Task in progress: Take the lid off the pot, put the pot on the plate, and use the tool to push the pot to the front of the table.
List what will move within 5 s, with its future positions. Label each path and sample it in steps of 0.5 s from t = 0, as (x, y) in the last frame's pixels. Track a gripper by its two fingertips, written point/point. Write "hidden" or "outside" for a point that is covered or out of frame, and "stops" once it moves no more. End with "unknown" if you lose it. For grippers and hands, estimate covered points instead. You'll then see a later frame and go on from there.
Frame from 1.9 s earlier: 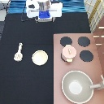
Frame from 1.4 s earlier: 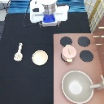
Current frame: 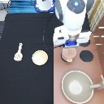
pink pot lid: (69, 52) (69, 52) (69, 52) (69, 52) (69, 52) (71, 48) (71, 43) (68, 39) (65, 38) (65, 39) (66, 40)
gripper: (63, 47)/(76, 45) (63, 51)/(75, 50) (63, 52)/(74, 51) (64, 52)/(72, 51) (68, 52)/(69, 52) (70, 48)/(71, 48) (70, 41)/(71, 41) (67, 37)/(68, 37) (64, 37)/(65, 37) (64, 39)/(65, 39) (65, 40)/(66, 40)

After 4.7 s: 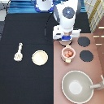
pink pot with food: (68, 54) (68, 54) (68, 54) (68, 54) (68, 54) (68, 54) (68, 54) (68, 54) (68, 54) (68, 53) (68, 52)
gripper: (65, 40)/(66, 40) (65, 38)/(69, 38) (65, 34)/(75, 33) (62, 35)/(74, 34) (60, 38)/(72, 38) (56, 47)/(68, 47) (56, 53)/(67, 53) (56, 52)/(67, 52) (58, 52)/(65, 52) (61, 52)/(63, 52) (60, 51)/(62, 51)

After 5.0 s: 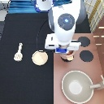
pink pot with food: (68, 52) (58, 49) (45, 49) (38, 52) (39, 56) stops
gripper: (60, 51)/(62, 51) (50, 47)/(52, 47) (37, 47)/(39, 47) (30, 51)/(32, 51) (33, 55)/(35, 55) (33, 56)/(35, 56) (31, 56)/(37, 56) (22, 51)/(34, 51) (10, 48)/(23, 48) (5, 45)/(17, 46) (11, 46)/(22, 46)

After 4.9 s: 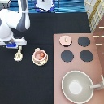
cream slotted spatula: (19, 53) (19, 53) (17, 52) (16, 51) (15, 50) (17, 44) (22, 40) (28, 36) (36, 34) (39, 38) (38, 45)
gripper: (10, 46)/(20, 46) (14, 48)/(24, 48) (16, 47)/(22, 48) (17, 48)/(20, 48) (15, 44)/(17, 44) (18, 39)/(20, 39) (21, 35)/(24, 35) (27, 29)/(29, 29) (35, 28)/(38, 27) (39, 32)/(41, 32) (37, 41)/(39, 41)

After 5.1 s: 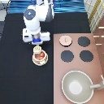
pink pot with food: (40, 57) (40, 57) (40, 57) (40, 57) (40, 58) (40, 59) (40, 64) (40, 70) (41, 76) (41, 79) (39, 83)
round cream plate: (40, 58) (40, 59) (40, 59) (40, 59) (40, 59) (40, 61) (41, 65) (41, 71) (41, 77) (41, 80) (40, 83)
cream slotted spatula: (38, 46) (38, 46) (39, 40) (40, 38) (41, 43) (41, 45) (40, 49) (39, 55) (39, 60) (40, 64) (42, 67)
gripper: (37, 43)/(39, 43) (38, 44)/(40, 44) (38, 36)/(40, 36) (39, 34)/(41, 34) (41, 39)/(43, 39) (40, 41)/(43, 41) (39, 44)/(42, 44) (38, 50)/(41, 50) (38, 55)/(40, 55) (41, 56)/(43, 56) (46, 57)/(48, 56)

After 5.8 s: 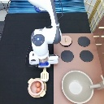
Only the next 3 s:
pink pot with food: (36, 88) (34, 91) (32, 95) stops
round cream plate: (37, 88) (35, 91) (33, 94) stops
cream slotted spatula: (45, 72) (40, 74) (35, 77) (34, 73) (36, 68) (37, 64) (38, 63)
gripper: (44, 65)/(47, 65) (41, 69)/(43, 69) (35, 68)/(38, 68) (34, 64)/(37, 64) (35, 58)/(38, 58) (37, 56)/(39, 56) (38, 55)/(40, 55)

